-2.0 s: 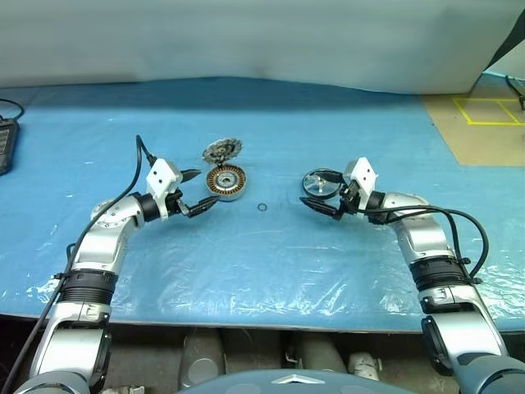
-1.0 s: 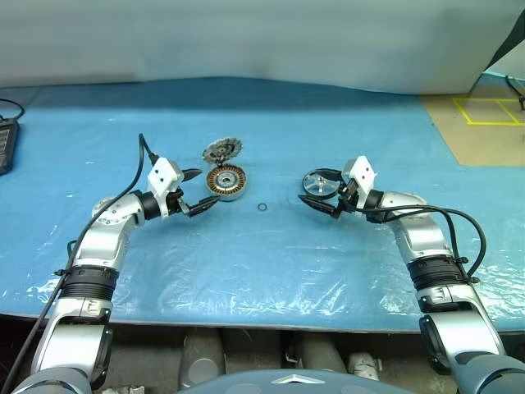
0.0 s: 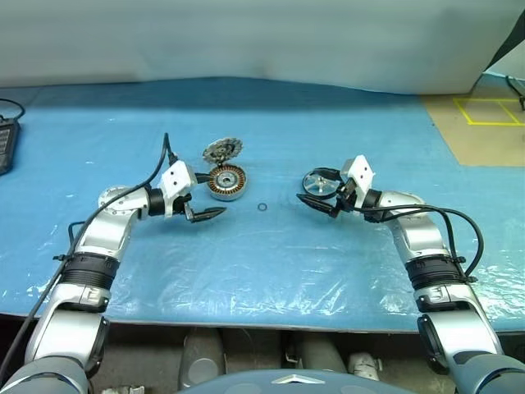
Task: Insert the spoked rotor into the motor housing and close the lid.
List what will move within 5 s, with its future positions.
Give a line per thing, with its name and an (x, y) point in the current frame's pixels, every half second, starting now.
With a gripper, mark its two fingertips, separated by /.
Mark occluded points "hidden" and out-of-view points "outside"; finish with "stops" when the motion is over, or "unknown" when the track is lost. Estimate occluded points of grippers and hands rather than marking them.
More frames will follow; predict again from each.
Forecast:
motor housing with lid: (226, 174) (229, 174) (232, 173) (232, 173) (230, 173) (231, 181) (240, 217) (246, 224) (257, 227) (255, 228) (252, 228)
left gripper: (215, 177)/(227, 209) (221, 176)/(223, 208) (228, 174)/(219, 208) (231, 175)/(219, 209) (231, 181)/(226, 199) (231, 188)/(226, 206) (238, 222)/(229, 244) (244, 229)/(231, 253) (255, 224)/(232, 259) (238, 201)/(225, 241) (226, 200)/(224, 238)
right gripper: (313, 170)/(296, 195) (313, 171)/(296, 196) (314, 173)/(296, 197) (314, 173)/(295, 196) (314, 173)/(296, 196) (315, 173)/(297, 196) (313, 172)/(295, 196) (311, 173)/(293, 198) (306, 175)/(289, 201) (299, 179)/(285, 206) (288, 184)/(277, 212)

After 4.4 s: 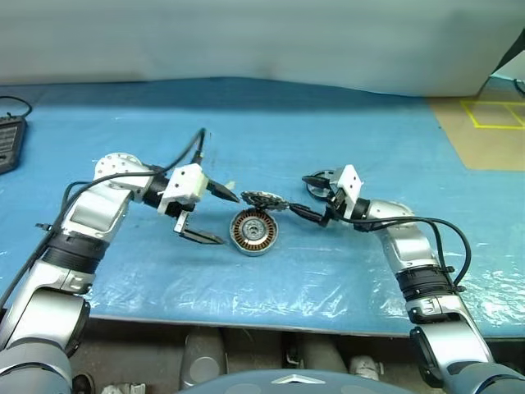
motor housing with lid: (256, 227) (252, 228) (249, 229) (244, 230) stops
left gripper: (240, 201)/(226, 242) (228, 200)/(224, 238) (216, 199)/(222, 235) (208, 199)/(221, 231) (208, 198)/(220, 231) (207, 198)/(220, 230) (206, 197)/(220, 229) (205, 199)/(219, 231) stops
right gripper: (301, 178)/(286, 205) (290, 183)/(278, 211) (280, 188)/(270, 217) (270, 193)/(264, 220) (273, 196)/(270, 214) (277, 199)/(275, 207) (273, 202)/(269, 211) (267, 192)/(257, 217) (260, 187)/(251, 214) (255, 190)/(249, 209) (258, 197)/(256, 208)

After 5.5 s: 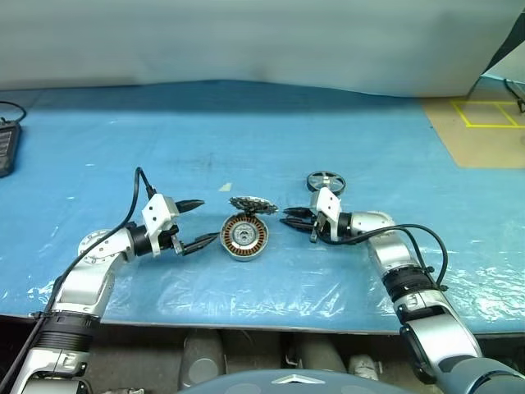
small black ring: (290, 217) (292, 224) (275, 228) (254, 227) (244, 227) (239, 230) (244, 233) stops
left gripper: (205, 202)/(220, 233) (206, 203)/(220, 234) (207, 208)/(222, 239) (208, 213)/(223, 245) (208, 223)/(222, 258) (206, 221)/(221, 254) (204, 220)/(221, 253) (204, 218)/(221, 251) (204, 217)/(221, 250) stops
right gripper: (282, 211)/(279, 220) (282, 218)/(281, 229) (265, 222)/(266, 234) (245, 220)/(246, 231) (235, 221)/(235, 232) (231, 224)/(230, 235) (232, 221)/(227, 248) (235, 217)/(230, 250) (247, 214)/(245, 235) (245, 224)/(246, 234) (245, 230)/(247, 236)

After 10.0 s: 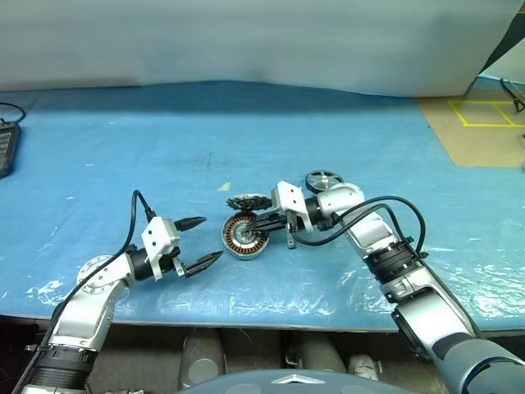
right gripper: (244, 226)/(247, 231) (248, 229)/(251, 235) (252, 233)/(255, 239) (246, 234)/(249, 239) (241, 233)/(244, 239) (237, 233)/(240, 238) (241, 232)/(243, 237) (244, 231)/(246, 236) (242, 232)/(244, 237) (243, 232)/(246, 237) (272, 212)/(272, 219)

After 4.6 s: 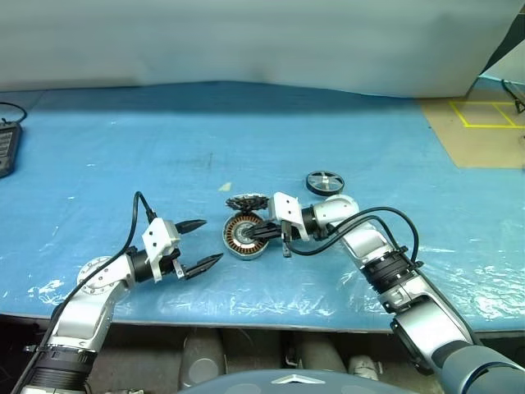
spoked rotor: (324, 183) (324, 183) (324, 183) (324, 184) (324, 187) (322, 190) (312, 231) (272, 235) (254, 225) (248, 227) (248, 227)
right gripper: (244, 232)/(246, 237) (279, 207)/(278, 214) (315, 182)/(310, 192) (337, 172)/(332, 182) (333, 181)/(329, 189) (328, 191)/(326, 197) (321, 230)/(321, 238) (280, 232)/(281, 239) (262, 223)/(263, 230) (257, 224)/(258, 231) (256, 224)/(258, 231)

